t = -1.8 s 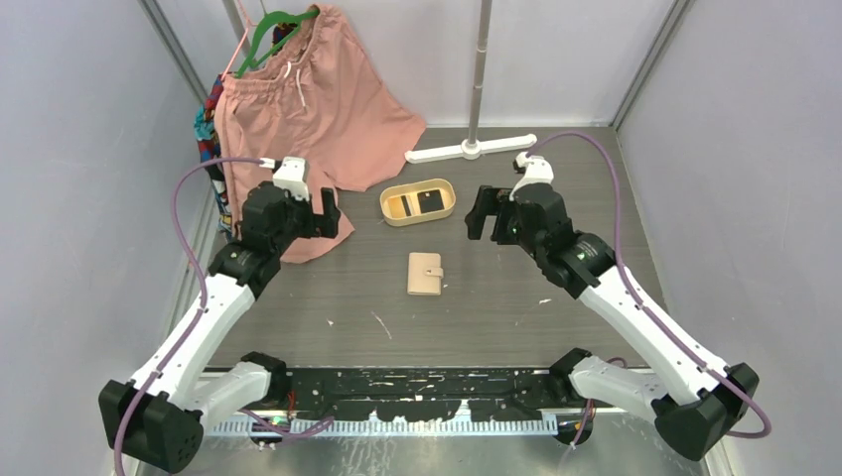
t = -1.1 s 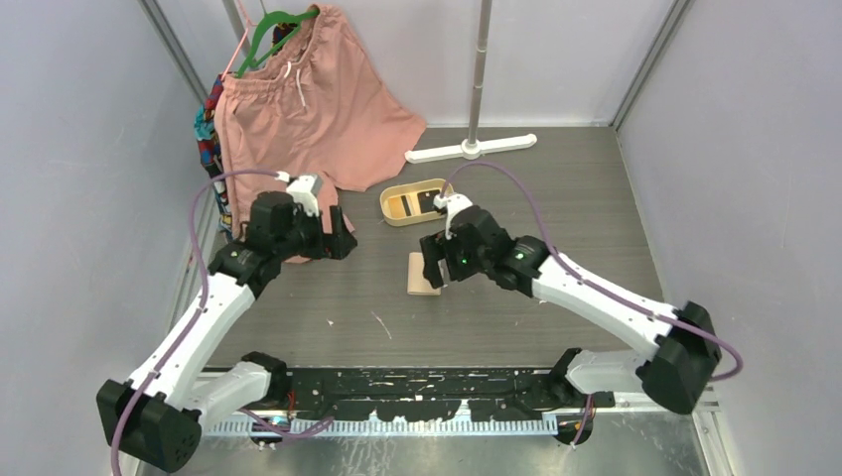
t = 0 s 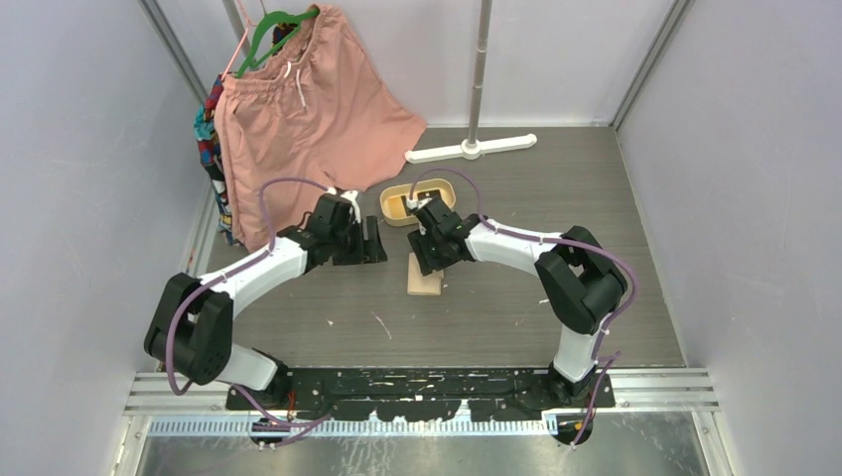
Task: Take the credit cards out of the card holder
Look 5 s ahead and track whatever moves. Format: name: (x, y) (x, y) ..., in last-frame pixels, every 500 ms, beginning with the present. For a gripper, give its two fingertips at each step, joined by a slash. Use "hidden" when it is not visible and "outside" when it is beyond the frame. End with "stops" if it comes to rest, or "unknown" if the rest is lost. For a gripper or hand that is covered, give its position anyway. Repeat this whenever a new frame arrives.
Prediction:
beige card holder: (425, 274) (427, 277) (426, 278) (422, 277) (428, 275) (445, 272) (446, 272) (441, 274) (451, 276) (458, 279) (462, 277)
robot's left gripper: (363, 259)/(386, 257) (374, 264)/(397, 263) (396, 274)/(418, 273) (411, 275)/(432, 275) (414, 272)/(436, 271) (415, 269)/(436, 267) (422, 277)/(438, 267) (424, 277)/(439, 267) (424, 277)/(438, 267) (427, 275)/(437, 267) (433, 273)/(437, 269)
robot's right gripper: (423, 271)/(439, 264) (426, 267)/(426, 267) (434, 269)/(434, 269) (434, 261)/(434, 261) (443, 253)/(443, 253) (439, 243)/(439, 243) (440, 242)/(440, 242) (469, 252)/(469, 252) (492, 272)/(492, 272) (497, 278)/(497, 279) (497, 279)/(497, 279)

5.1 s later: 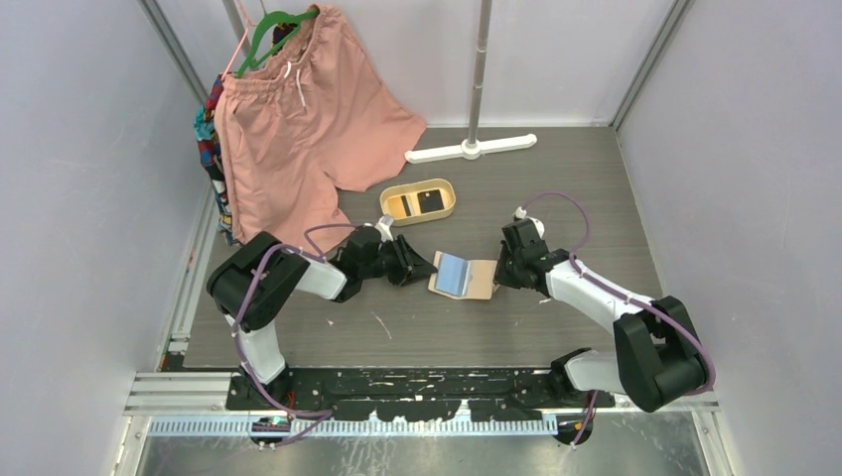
beige card holder: (463, 276) (461, 277) (463, 276) (463, 276) (462, 275) (461, 265) (454, 273) (455, 277) (457, 280) (458, 289) (458, 295)
robot's right gripper: (497, 279)/(497, 279) (496, 279)/(496, 279) (496, 279)/(496, 279) (496, 279)/(496, 279) (489, 277)/(502, 281) (475, 217)/(511, 224) (440, 241)/(473, 243) (431, 255)/(463, 255) (434, 266)/(467, 264) (441, 272)/(475, 267) (447, 277)/(483, 271)

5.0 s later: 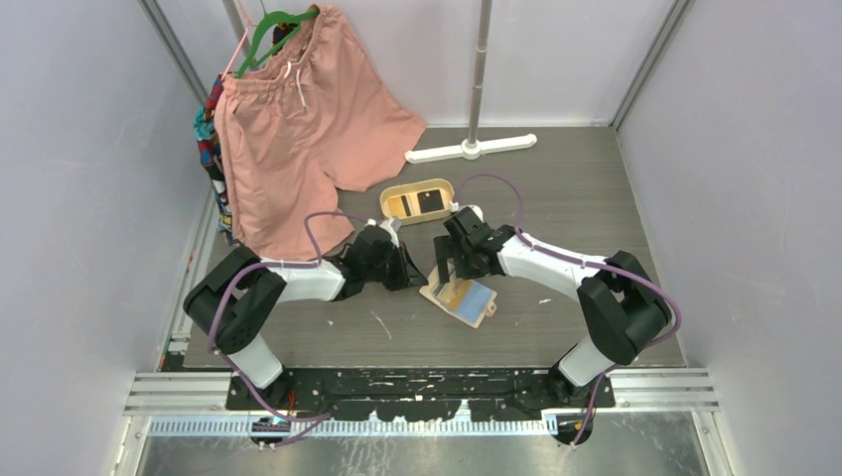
beige card holder: (458, 296) (451, 291) (438, 288) (435, 287) (432, 286) (431, 284) (430, 283) (428, 280) (428, 286) stops
orange credit card: (451, 291) (441, 287) (427, 284) (423, 283) (420, 283) (418, 282) (415, 280) (411, 278) (413, 283) (423, 287) (429, 286)
robot's left gripper: (426, 280)/(426, 280) (418, 285)/(418, 285) (404, 287)/(404, 287) (401, 288)/(401, 288) stops
robot's right gripper: (447, 277)/(483, 271) (436, 271)/(471, 274) (421, 274)/(450, 284) (413, 270)/(437, 281) (413, 269)/(436, 280) (405, 272)/(428, 283) (403, 272)/(423, 282) (399, 267)/(412, 278) (395, 272)/(406, 283) (406, 281)/(418, 291) (423, 288)/(426, 289)

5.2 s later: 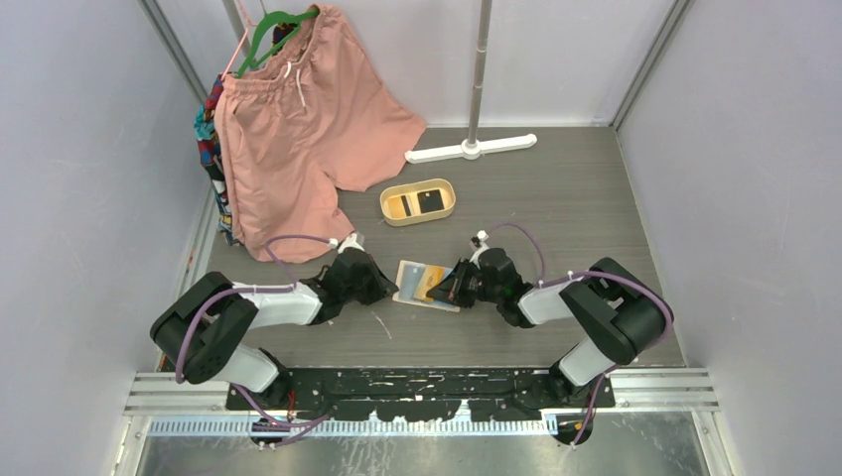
orange credit card: (432, 284) (448, 276) (427, 220) (405, 184) (401, 189) (399, 195) (397, 196) (401, 203) stops
robot's right gripper: (428, 294)/(429, 294) (447, 288)/(447, 288) (427, 214)/(427, 214) (407, 192)/(407, 192) (401, 206)/(402, 206) (399, 208)/(399, 208) (397, 208)/(397, 208) (400, 218)/(400, 218) (392, 212)/(407, 215) (393, 209)/(409, 211) (397, 208)/(416, 209)

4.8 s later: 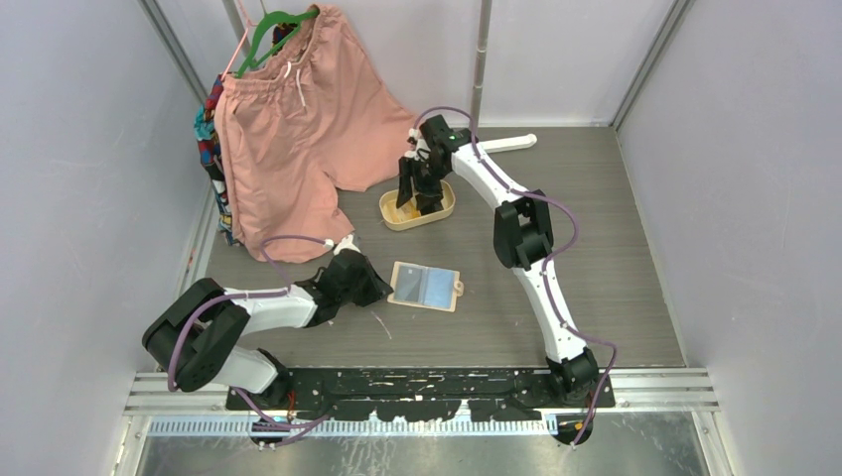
robot's right gripper: (396, 208)/(415, 209) (397, 210)/(415, 212) (394, 210)/(413, 212) (406, 175)/(431, 175) (400, 274)/(432, 264) (394, 272)/(426, 264) (392, 275)/(425, 266) (403, 282)/(436, 273) (415, 286)/(448, 277) (402, 256)/(438, 256) (392, 276)/(420, 287)

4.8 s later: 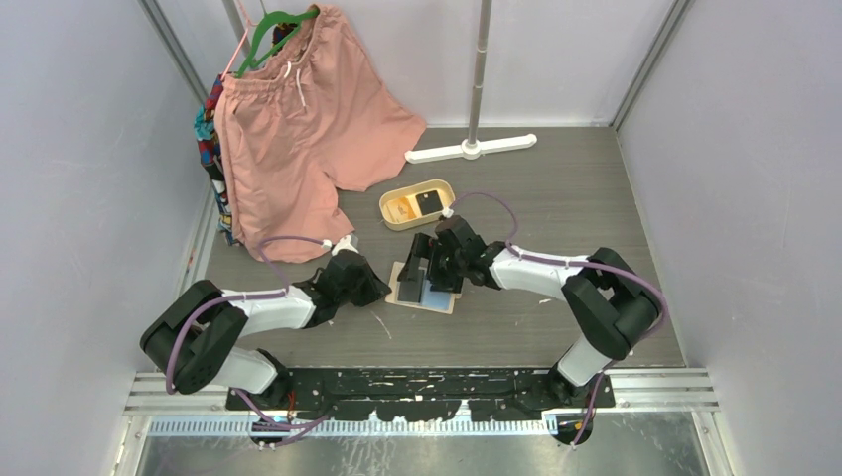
beige card holder: (422, 287) (420, 285) (420, 285) (420, 285) (418, 283) (413, 278) (410, 276) (408, 276) (404, 275) (404, 279) (406, 287)
robot's right gripper: (400, 277)/(430, 287) (389, 274)/(414, 287) (402, 272)/(426, 288) (398, 269)/(420, 283) (394, 267)/(415, 281) (388, 263)/(408, 277) (390, 263)/(401, 274) (387, 266)/(400, 276) (382, 267)/(395, 275) (378, 275)/(394, 280) (380, 285)/(396, 290)

